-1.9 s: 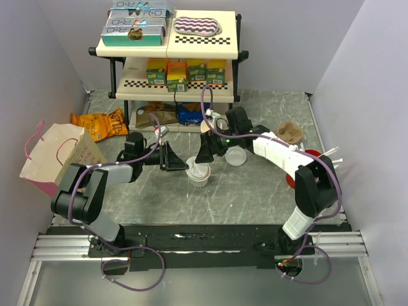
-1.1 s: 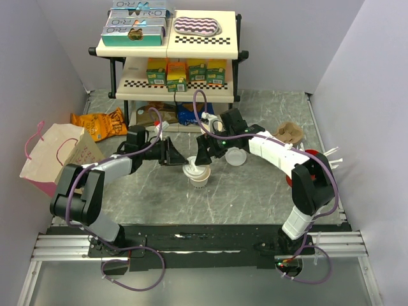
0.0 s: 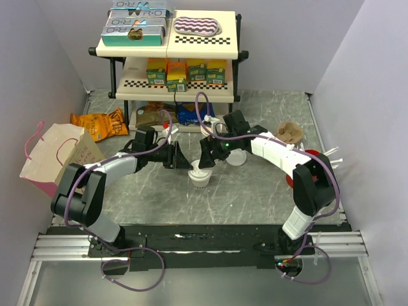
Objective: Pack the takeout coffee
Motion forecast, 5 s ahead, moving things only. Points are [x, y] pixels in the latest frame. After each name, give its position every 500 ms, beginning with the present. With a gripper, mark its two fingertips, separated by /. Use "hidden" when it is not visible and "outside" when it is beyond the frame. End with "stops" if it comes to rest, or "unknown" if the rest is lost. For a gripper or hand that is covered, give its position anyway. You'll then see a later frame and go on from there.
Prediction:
robot's right gripper: [199, 167]/[210, 159] [201, 169]/[211, 163] [204, 170]/[213, 165] [205, 170]/[212, 168] [207, 172]/[212, 171] [207, 172]/[212, 172] [208, 171]/[211, 172] [207, 171]/[210, 173] [207, 170]/[210, 173] [206, 170]/[210, 173] [205, 167]/[210, 169]

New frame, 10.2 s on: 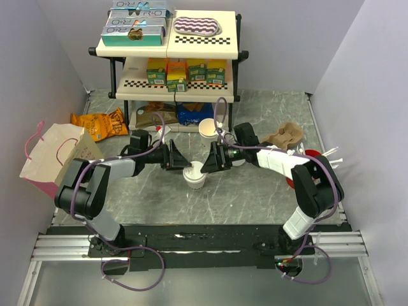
robot's left gripper: [186, 168]/[191, 165] [184, 157]/[191, 158] [189, 160]/[194, 160] [192, 161]/[197, 160] [192, 163]/[196, 163] [194, 165]/[196, 164] [192, 166]/[195, 164] [185, 173]/[191, 170] [186, 174]/[188, 170] [191, 172]/[192, 167] [173, 159]/[178, 155]
robot's right gripper: [201, 171]/[208, 171] [203, 173]/[211, 173] [202, 174]/[208, 173] [198, 174]/[204, 175] stops

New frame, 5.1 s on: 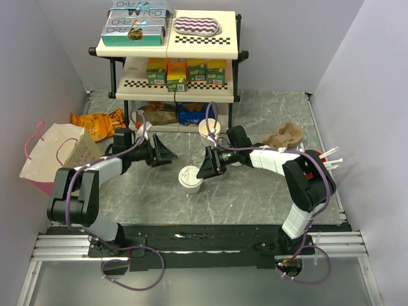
robot's left gripper: [171, 162]/[177, 157] [172, 174]/[177, 170] [175, 176]/[179, 171] [177, 175]/[182, 171] [179, 175]/[183, 171] [179, 173]/[185, 170] [178, 172]/[184, 168] [175, 170]/[182, 166] [174, 169]/[180, 165] [170, 168]/[176, 163] [167, 166]/[174, 162]
robot's right gripper: [197, 176]/[202, 177] [197, 176]/[202, 177] [197, 176]/[202, 177] [197, 177]/[202, 178] [197, 177]/[202, 179] [197, 177]/[202, 178] [196, 169]/[201, 170] [192, 168]/[198, 167] [190, 167]/[196, 165] [187, 171]/[194, 168] [186, 172]/[193, 167]

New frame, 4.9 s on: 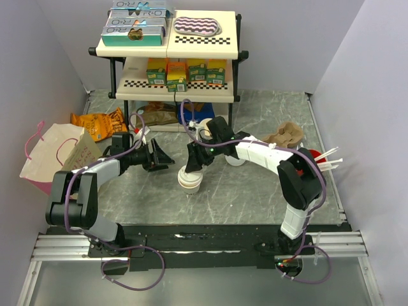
white paper cup: [190, 182] [192, 186] [192, 187] [192, 188] stops
white plastic lid: [190, 175] [191, 179] [192, 180] [192, 181] [192, 182] stops
robot's left gripper: [167, 166]/[174, 162] [167, 166]/[174, 162] [167, 166]/[174, 162] [168, 165]/[174, 161] [177, 164]/[183, 161] [184, 167]/[189, 165] [190, 169]/[194, 169] stops
robot's right gripper: [186, 171]/[193, 167] [186, 175]/[193, 169] [187, 175]/[194, 168] [189, 181]/[195, 172] [190, 182]/[195, 171] [192, 182]/[196, 170] [201, 188]/[205, 175] [204, 192]/[207, 180] [204, 192]/[207, 179] [200, 190]/[206, 179] [194, 184]/[200, 175]

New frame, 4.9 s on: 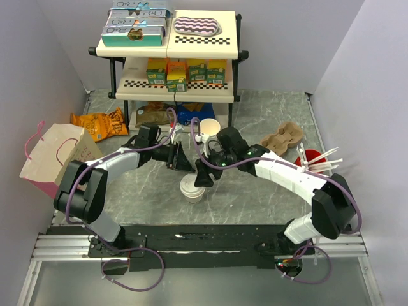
white paper cup: [193, 191] [193, 191] [193, 191] [192, 191] [190, 193] [188, 194] [188, 194] [188, 194] [186, 196] [182, 199] [181, 200]
white plastic lid: [192, 184] [192, 184] [192, 184] [192, 185] [192, 188] [190, 189] [190, 189] [190, 189] [187, 191] [184, 194] [182, 196]
robot's left gripper: [192, 171]/[195, 171] [183, 163]/[189, 163] [179, 168]/[186, 167] [186, 173]/[190, 172] [185, 176]/[189, 175] [184, 176]/[188, 176] [162, 164]/[169, 162] [162, 187]/[164, 185] [171, 191]/[173, 190] [171, 185]/[174, 184] [164, 194]/[165, 193]
robot's right gripper: [194, 185]/[200, 175] [193, 184]/[199, 174] [194, 185]/[201, 175] [194, 186]/[200, 176] [193, 190]/[199, 178] [192, 192]/[197, 180] [188, 190]/[192, 177] [188, 191]/[192, 178] [185, 193]/[188, 180] [184, 196]/[186, 183] [182, 201]/[182, 186]

